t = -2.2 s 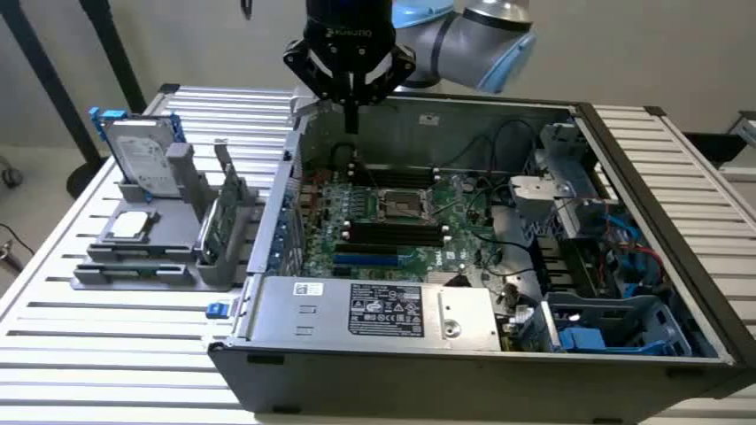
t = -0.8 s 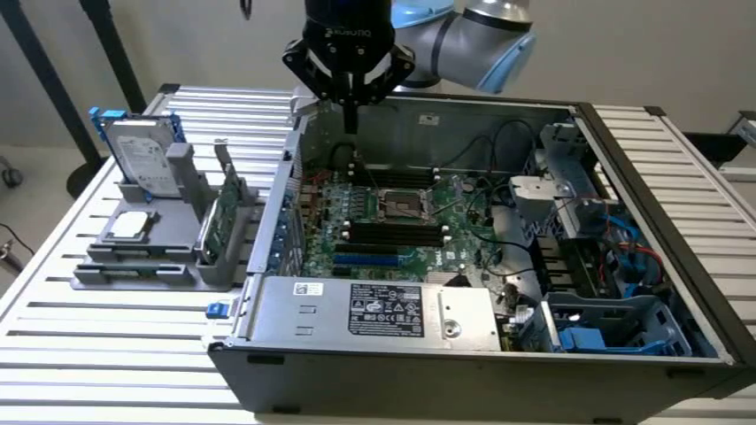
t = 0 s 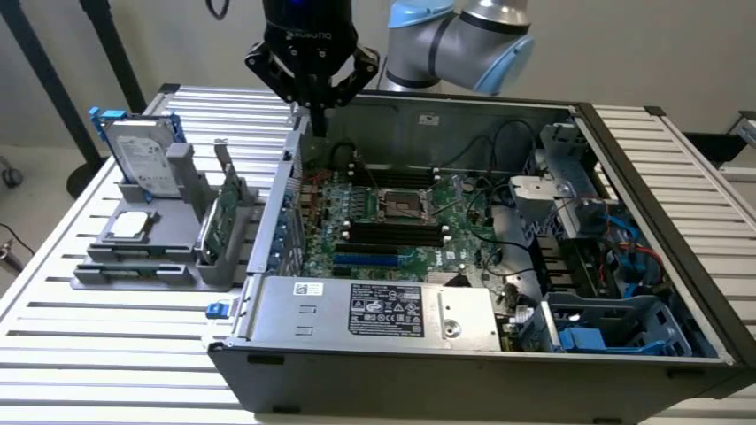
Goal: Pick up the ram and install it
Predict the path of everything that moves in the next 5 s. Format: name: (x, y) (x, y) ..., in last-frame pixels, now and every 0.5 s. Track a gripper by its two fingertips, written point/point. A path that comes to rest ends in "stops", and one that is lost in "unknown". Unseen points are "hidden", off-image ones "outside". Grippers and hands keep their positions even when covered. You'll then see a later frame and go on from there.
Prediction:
gripper: (320, 132)/(320, 132) (300, 136)/(299, 136) (279, 140)/(279, 140) (259, 144)/(258, 144) (239, 147)/(238, 147) (218, 151)/(218, 151) (198, 155)/(198, 155) (178, 158)/(177, 158) (158, 162)/(157, 162) (138, 165)/(138, 165) (119, 168)/(118, 168)

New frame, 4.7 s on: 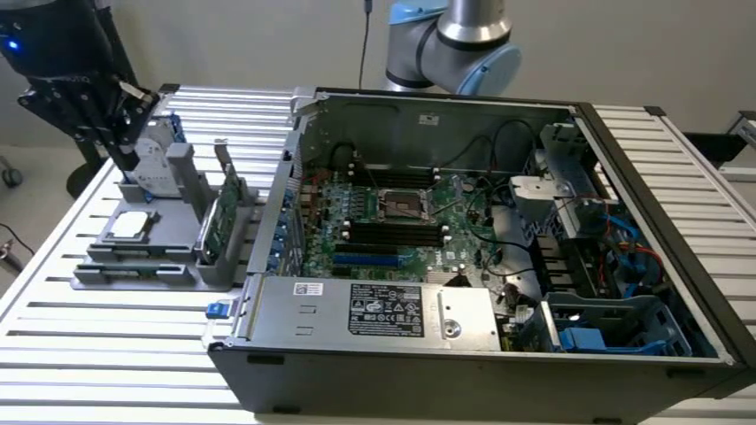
gripper: (130, 166)/(130, 166) (111, 169)/(110, 169) (91, 172)/(91, 172) stops

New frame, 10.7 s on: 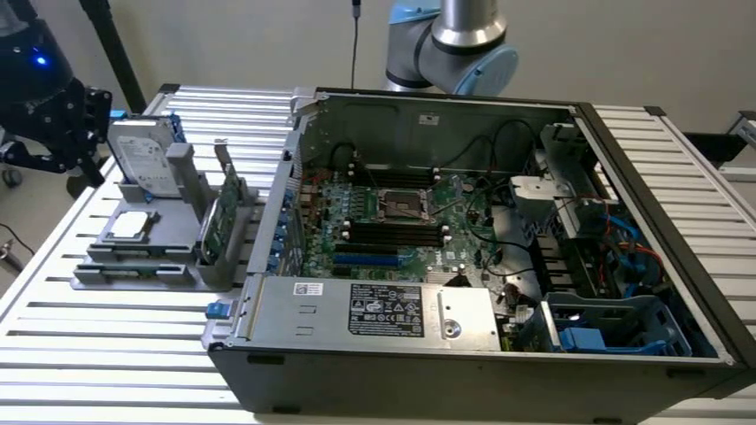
gripper: (92, 184)/(92, 184) (94, 187)/(94, 187) (96, 189)/(96, 190) (100, 192)/(99, 192) (104, 195)/(104, 196) (109, 200)/(108, 200) (113, 204)/(109, 210) (117, 207)/(105, 227) (117, 216)/(103, 241) (119, 224)/(106, 248) (123, 229)/(109, 253)

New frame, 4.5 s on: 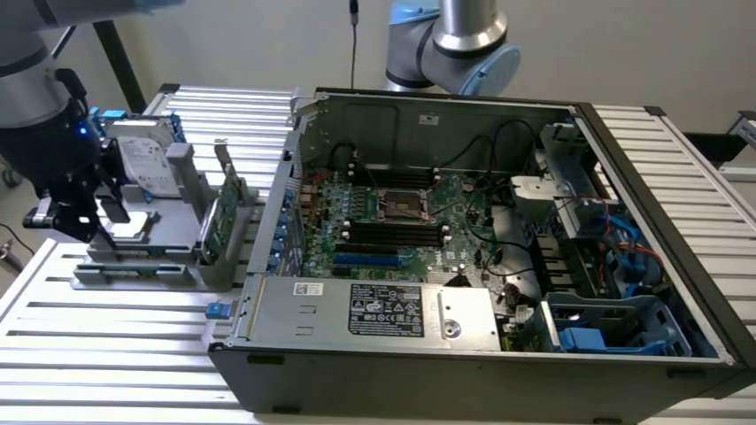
gripper: (119, 224)/(106, 248) (123, 229)/(109, 253) (126, 233)/(113, 258) (129, 238)/(116, 262) (132, 242)/(119, 267) (134, 246)/(122, 271) (137, 251)/(125, 275) (139, 255)/(128, 279) stops

